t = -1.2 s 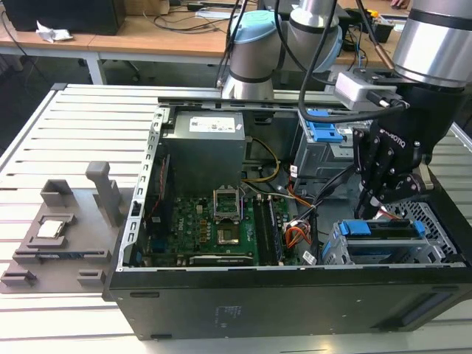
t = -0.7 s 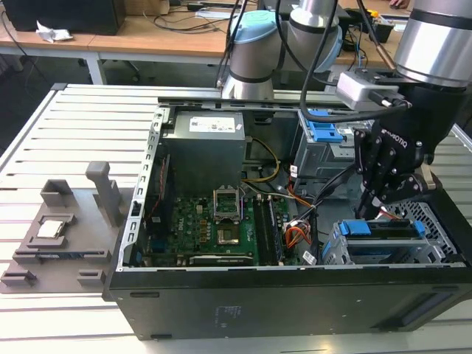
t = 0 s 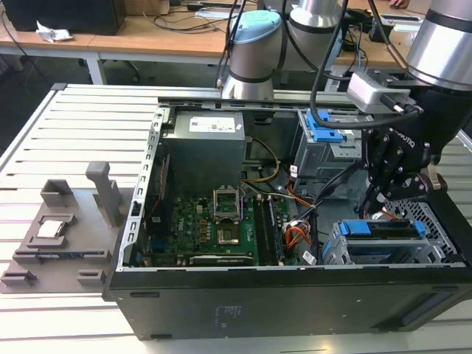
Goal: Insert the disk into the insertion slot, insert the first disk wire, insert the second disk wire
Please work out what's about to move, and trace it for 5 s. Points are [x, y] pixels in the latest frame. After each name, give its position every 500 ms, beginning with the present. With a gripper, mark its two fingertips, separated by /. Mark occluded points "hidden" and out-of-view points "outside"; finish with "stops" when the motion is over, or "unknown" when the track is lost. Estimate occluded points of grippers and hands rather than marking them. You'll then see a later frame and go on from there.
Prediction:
gripper: [372, 204]/[374, 207] [371, 204]/[373, 207] [378, 212]/[380, 215] [382, 218]/[384, 221] [382, 218]/[384, 221] [382, 216]/[384, 219] [384, 217]/[386, 220] [385, 217]/[387, 220] stops

